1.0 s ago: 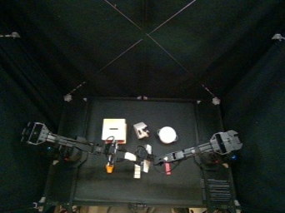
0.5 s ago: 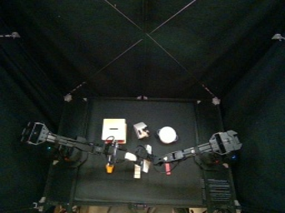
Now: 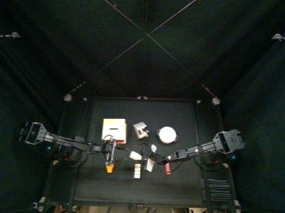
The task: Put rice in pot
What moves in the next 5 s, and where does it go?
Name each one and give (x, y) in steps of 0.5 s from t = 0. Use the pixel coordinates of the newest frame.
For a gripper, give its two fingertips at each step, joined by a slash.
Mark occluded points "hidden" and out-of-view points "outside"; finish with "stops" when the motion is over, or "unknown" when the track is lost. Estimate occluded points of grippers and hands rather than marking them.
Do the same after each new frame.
small white rice packet: (136, 156) (150, 147) (160, 139) (166, 132) stops
robot's right gripper: (137, 161)/(139, 153) (149, 152)/(153, 147) (157, 144)/(163, 140) (165, 136)/(172, 134) stops

